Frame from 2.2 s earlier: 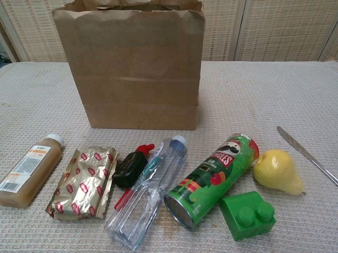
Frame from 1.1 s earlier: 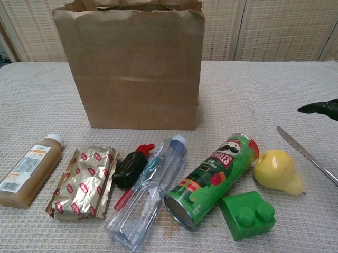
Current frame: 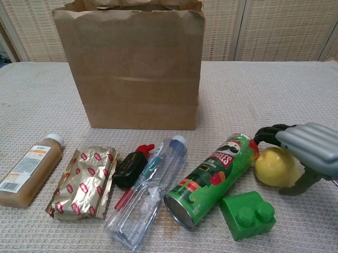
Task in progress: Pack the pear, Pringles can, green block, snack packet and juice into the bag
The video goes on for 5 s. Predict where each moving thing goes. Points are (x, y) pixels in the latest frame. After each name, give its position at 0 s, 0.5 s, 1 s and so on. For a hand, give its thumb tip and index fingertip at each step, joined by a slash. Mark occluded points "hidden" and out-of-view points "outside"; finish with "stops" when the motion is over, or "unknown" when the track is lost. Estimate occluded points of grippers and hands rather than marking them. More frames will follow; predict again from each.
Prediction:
yellow pear: (278, 168) (281, 151) (289, 121) hidden hidden (157, 2) hidden hidden hidden hidden hidden
right robot hand: (280, 192)/(255, 143) (280, 173)/(262, 139) (284, 145)/(268, 110) outside outside (152, 13)/(140, 0) outside (293, 57)/(253, 28) (297, 151)/(238, 100) (259, 169)/(206, 128) (244, 179)/(206, 150)

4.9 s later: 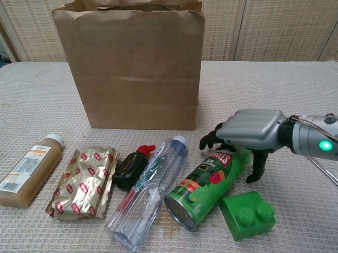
green Pringles can: (210, 180) (204, 144) (198, 95) hidden hidden (125, 2) hidden hidden hidden hidden hidden
clear plastic bottle: (148, 193) (154, 190) (161, 185) stops
right robot hand: (247, 181)/(201, 148) (234, 152)/(212, 119) (225, 120)/(213, 75) outside outside (144, 13)/(135, 0) outside outside (254, 28)/(222, 0) (307, 165)/(246, 104) (287, 239)/(215, 167)

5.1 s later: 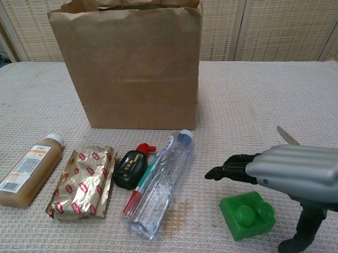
green toy block: (247, 215) (251, 212) (240, 121) (226, 7) hidden (174, 1) hidden hidden hidden hidden hidden
left robot hand: outside outside outside outside outside outside outside outside outside (0, 192)/(20, 132) (13, 213)/(56, 153)
right robot hand: (279, 249)/(205, 177) (257, 233)/(223, 204) (239, 135)/(215, 114) (220, 14)/(198, 0) outside (161, 7)/(153, 0) outside (305, 35)/(280, 0) outside outside outside

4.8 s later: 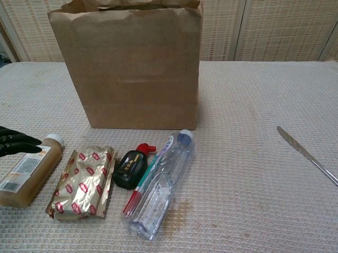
gold foil snack packet: (83, 183) (83, 183) (83, 183) (83, 183) (84, 177) (81, 170) (53, 132) (34, 30) (90, 0) (138, 1) (164, 6)
black ink bottle with red cap: (132, 167) (132, 167) (132, 167) (132, 167) (130, 167) (124, 166) stops
left robot hand: (0, 211)/(41, 150) (32, 217)/(78, 157) (67, 225)/(107, 167) (84, 220)/(120, 168) (90, 204)/(117, 166) (89, 181)/(102, 173) (61, 132)/(70, 137) (17, 17)/(34, 32) outside outside (144, 0)/(171, 7)

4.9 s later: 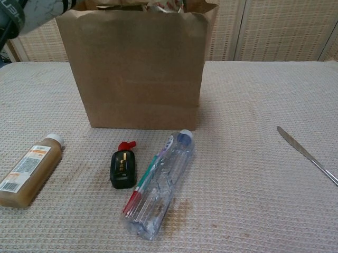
juice bottle with white cap: (30, 172) (30, 172) (30, 172) (30, 172) (30, 172) (30, 172) (30, 172) (28, 173) (18, 176) (9, 186) (7, 177)
left robot hand: (156, 0)/(184, 8) (96, 0)/(118, 3) (61, 0)/(79, 0) outside (10, 167)/(53, 161) (24, 162)/(78, 165) (22, 152)/(71, 156) (11, 159)/(58, 163) (3, 166)/(49, 171) (0, 178)/(44, 185) (0, 170)/(40, 176)

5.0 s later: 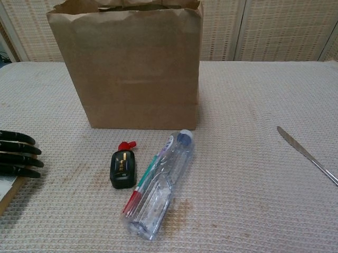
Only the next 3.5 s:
juice bottle with white cap: (7, 177) (10, 132) hidden hidden (118, 0) hidden hidden hidden
left robot hand: (0, 170)/(40, 176) (0, 126)/(42, 128) outside outside outside outside (161, 20)/(177, 0) outside

